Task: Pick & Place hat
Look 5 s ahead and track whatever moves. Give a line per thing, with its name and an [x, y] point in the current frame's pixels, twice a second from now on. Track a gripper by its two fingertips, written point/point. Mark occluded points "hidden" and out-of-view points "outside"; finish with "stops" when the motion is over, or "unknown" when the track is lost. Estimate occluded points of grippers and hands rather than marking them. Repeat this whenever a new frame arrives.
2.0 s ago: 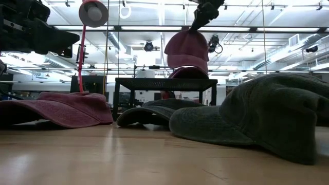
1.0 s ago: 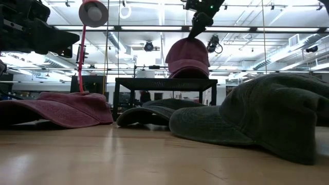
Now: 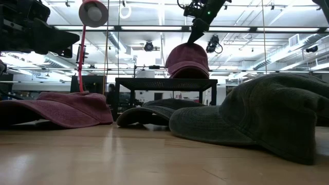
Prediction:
robot's right gripper: [188, 44]/[188, 44] [190, 45]/[190, 44] [189, 39]/[191, 37] [183, 24]/[184, 26] [179, 8]/[177, 13] [186, 10]/[184, 16] [212, 31]/[208, 38] [217, 30]/[212, 37] [234, 39]/[227, 46] [239, 40]/[231, 47] [250, 45]/[242, 52]

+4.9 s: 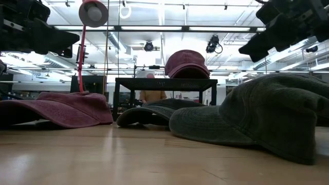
robot's left gripper: [77, 37]/[76, 36] [77, 37]/[76, 36] [77, 37]/[76, 36] [77, 37]/[76, 36] [77, 37]/[76, 36] [77, 37]/[76, 36] [77, 37]/[76, 36] [77, 37]/[76, 36] [76, 27]/[74, 26] [76, 5]/[74, 4] [88, 11]/[87, 9]
robot's right gripper: [248, 44]/[240, 50] [257, 50]/[248, 56] [262, 52]/[252, 58] [265, 54]/[255, 60] [266, 47]/[256, 54] [266, 42]/[256, 49] [264, 31]/[254, 39] [265, 23]/[255, 33] [266, 17]/[256, 30] stops

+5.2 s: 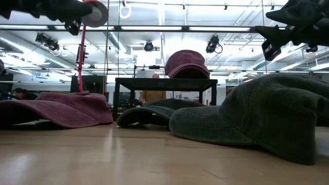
maroon baseball cap: [58, 109] [58, 109] [58, 109] [58, 109] [58, 109] [58, 109] [58, 109] [58, 110] [58, 110] [59, 110] [70, 105]
robot's left gripper: [93, 10]/[92, 8] [98, 15]/[97, 13] [91, 31]/[90, 29] [89, 48]/[86, 44] [87, 72]/[83, 67] [88, 80]/[85, 77] [89, 92]/[85, 90] [91, 98]/[86, 97] [89, 100]/[86, 99] [88, 100]/[87, 99] [97, 84]/[96, 84]
robot's right gripper: [266, 17]/[256, 29] [260, 21]/[252, 30] [255, 23]/[253, 25] stops

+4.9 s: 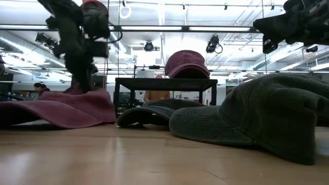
maroon baseball cap: [63, 108] [99, 90] [115, 66] [127, 40] [150, 25] [163, 24] [177, 24] [181, 33] [183, 42] stops
robot's left gripper: [92, 92]/[91, 91] [107, 56]/[106, 55] [116, 31]/[116, 30] [126, 7]/[126, 6] outside outside outside [179, 8]/[179, 8] [184, 18]/[184, 18] stops

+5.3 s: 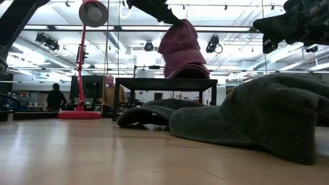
maroon baseball cap: [181, 46] [182, 50] [182, 53] [182, 53] [182, 53] [182, 53] [183, 55] [183, 57] stops
robot's left gripper: [182, 23]/[183, 23] [185, 29]/[186, 30] [187, 36]/[188, 36] [187, 34]/[189, 34] [185, 21]/[189, 20] [187, 23]/[187, 23] [189, 31]/[189, 31] [189, 44]/[189, 44] [187, 50]/[187, 50] [190, 43]/[190, 43] [178, 36]/[178, 35]

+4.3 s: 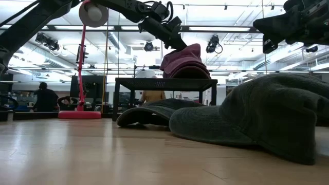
robot's left gripper: [189, 48]/[189, 48] [186, 34]/[186, 34] [166, 48]/[166, 48] [158, 59]/[158, 59] [166, 63]/[166, 63] [171, 59]/[172, 59] [173, 56]/[173, 56] [167, 41]/[167, 41] [164, 23]/[164, 22] [172, 11]/[172, 11] [188, 10]/[188, 9]

